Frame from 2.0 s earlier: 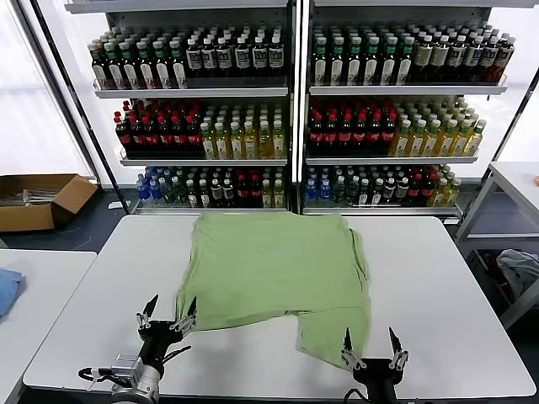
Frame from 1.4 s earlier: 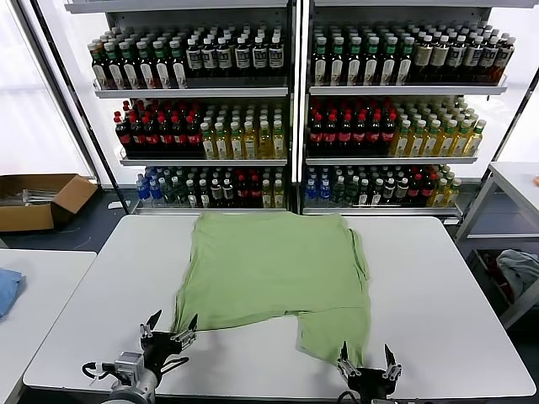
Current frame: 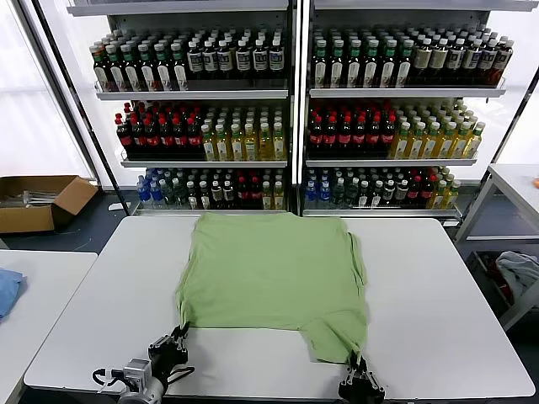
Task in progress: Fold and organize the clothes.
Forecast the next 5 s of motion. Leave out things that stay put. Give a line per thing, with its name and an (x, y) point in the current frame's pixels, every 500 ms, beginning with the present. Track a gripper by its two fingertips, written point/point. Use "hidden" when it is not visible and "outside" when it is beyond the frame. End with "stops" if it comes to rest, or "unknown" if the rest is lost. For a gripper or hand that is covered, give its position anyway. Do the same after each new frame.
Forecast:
green polo shirt: (275, 275) (275, 274) (274, 266) (273, 258) (273, 250) (272, 249) (273, 250) stops
robot's left gripper: (184, 329)/(189, 330) (184, 313)/(186, 313) (182, 280)/(184, 280) (188, 258)/(189, 258) (194, 251)/(195, 251) (189, 252)/(197, 251) (171, 260)/(197, 259) (166, 269)/(197, 269) (163, 269)/(194, 270) (170, 274)/(192, 275) (183, 281)/(188, 282)
robot's right gripper: (357, 364)/(354, 363) (355, 334)/(352, 334) (354, 285)/(351, 285) (346, 261)/(344, 261) (341, 246)/(339, 247) (352, 238)/(338, 238) (375, 259)/(344, 257) (374, 262)/(342, 259) (373, 275)/(342, 273) (367, 286)/(348, 285) (358, 292)/(355, 292)

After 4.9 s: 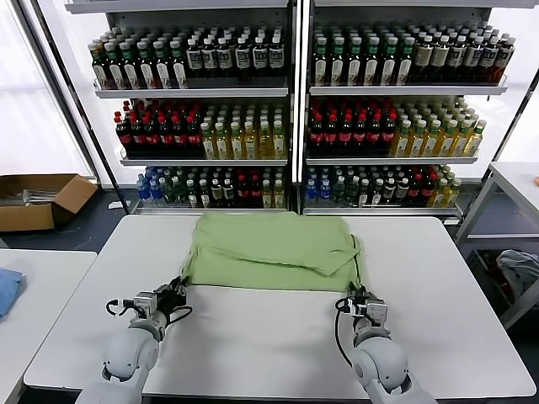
green polo shirt: (274, 252) (274, 257) (276, 277) (277, 301) (277, 306) (277, 306) (277, 306) (277, 306) (276, 306) (275, 305) (272, 303)
robot's left gripper: (180, 280)/(188, 280) (186, 285)/(188, 286) (172, 299)/(174, 299) (164, 340)/(169, 341) (166, 309)/(194, 313) (168, 256)/(201, 263) (184, 244)/(211, 249) (183, 247)/(210, 253) (183, 254)/(209, 259) (193, 259)/(207, 262) (200, 258)/(201, 259)
robot's right gripper: (359, 291)/(354, 291) (357, 296)/(355, 296) (368, 322)/(365, 322) (385, 359)/(370, 359) (408, 305)/(368, 304) (373, 239)/(340, 243) (362, 215)/(334, 219) (349, 224)/(323, 227) (341, 234)/(315, 237) (335, 243)/(322, 245) (334, 248)/(332, 248)

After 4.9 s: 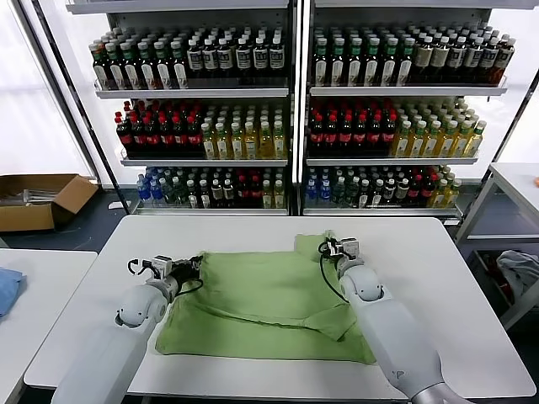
green polo shirt: (273, 303) (270, 301) (267, 301) (268, 311) (268, 320) (269, 324) (269, 325) (269, 326) (269, 326) (253, 324) (175, 315)
robot's left gripper: (200, 261)/(202, 261) (197, 243)/(199, 243) (186, 251)/(188, 251) (178, 282)/(180, 283) (182, 296)/(184, 296) (173, 290)/(190, 294) (157, 285)/(189, 289) (161, 297)/(192, 296) (170, 307)/(194, 305) (177, 305)/(182, 305) (108, 287)/(110, 287)
robot's right gripper: (334, 249)/(332, 249) (330, 230)/(329, 230) (341, 235)/(339, 235) (353, 275)/(351, 275) (352, 306)/(349, 307) (363, 317)/(347, 318) (391, 291)/(354, 292) (394, 275)/(354, 277) (392, 274)/(352, 276) (393, 270)/(353, 273) (389, 265)/(349, 269)

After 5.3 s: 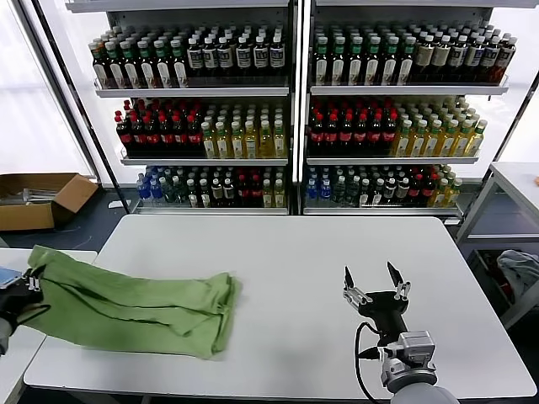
green polo shirt: (128, 309) (144, 311) (160, 314) (169, 315) (172, 316) (172, 316) (172, 316) (172, 316) (173, 316) (174, 316) (162, 313)
robot's left gripper: (42, 265)/(45, 265) (83, 262)/(86, 262) (171, 273)/(173, 273) (209, 294)/(213, 295) (229, 303)/(251, 306) (169, 271)/(201, 271) (119, 287)/(152, 288) (116, 297)/(148, 296) (123, 305)/(153, 302) (137, 307)/(153, 306) (133, 302)/(135, 302)
robot's right gripper: (388, 265)/(348, 269) (393, 272)/(353, 274) (400, 284)/(359, 285) (397, 292)/(357, 293) (392, 295)/(353, 296) (372, 290)/(336, 292) (370, 284)/(334, 287) (369, 287)/(333, 290) (368, 289)/(332, 293) (368, 289)/(332, 292) (370, 284)/(334, 288)

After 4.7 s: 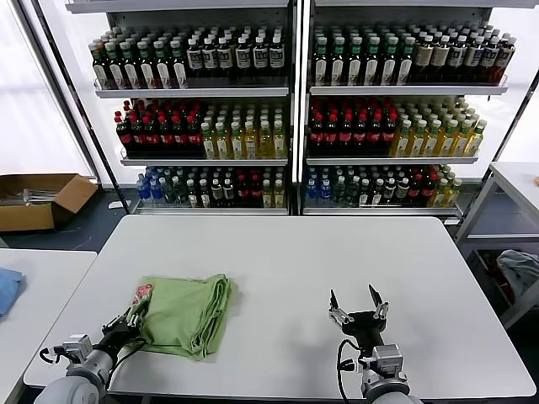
green polo shirt: (176, 316) (152, 311) (146, 301) (140, 292) (142, 285) (176, 289) (211, 292) (238, 295) stops
robot's left gripper: (140, 306)/(149, 305) (116, 295)/(119, 295) (42, 269)/(45, 269) (51, 258)/(54, 258) (170, 269)/(173, 269) (250, 269)/(256, 270) (248, 257)/(272, 260) (167, 261)/(201, 261) (136, 269)/(173, 266) (134, 273)/(170, 269) (138, 277)/(173, 273)
robot's right gripper: (369, 287)/(333, 291) (370, 281)/(334, 285) (369, 278)/(333, 282) (375, 283)/(338, 286) (380, 296)/(343, 298) (381, 299)/(344, 301) (356, 296)/(323, 295) (309, 296)/(279, 289) (293, 304)/(275, 300) (297, 301)/(295, 300) (302, 290)/(296, 289)

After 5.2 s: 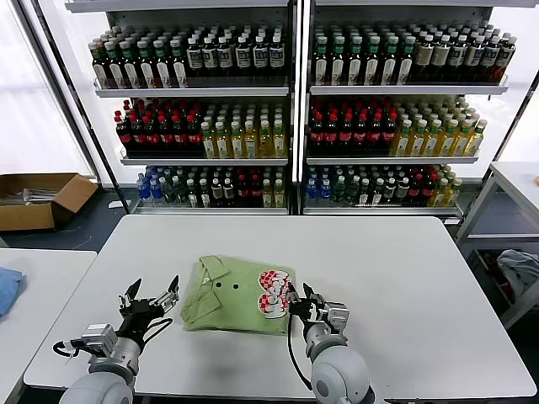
green polo shirt: (239, 295) (239, 295) (239, 295) (252, 294) (286, 291) (302, 290) stops
robot's left gripper: (142, 280)/(177, 276) (142, 285)/(177, 281) (142, 285)/(177, 281) (141, 282)/(175, 278) (144, 277)/(179, 272) (152, 280)/(186, 275) (157, 285)/(191, 280) (161, 287)/(196, 282) (160, 286)/(195, 283) (154, 273)/(190, 271) (150, 263)/(187, 262)
robot's right gripper: (302, 286)/(288, 284) (302, 297)/(272, 294) (291, 301)/(277, 299) (287, 301)/(284, 301) (324, 293)/(322, 293) (363, 276)/(349, 278) (356, 290)/(324, 291) (346, 303)/(314, 302) (348, 312)/(317, 309) (368, 284)/(334, 283) (415, 266)/(376, 266)

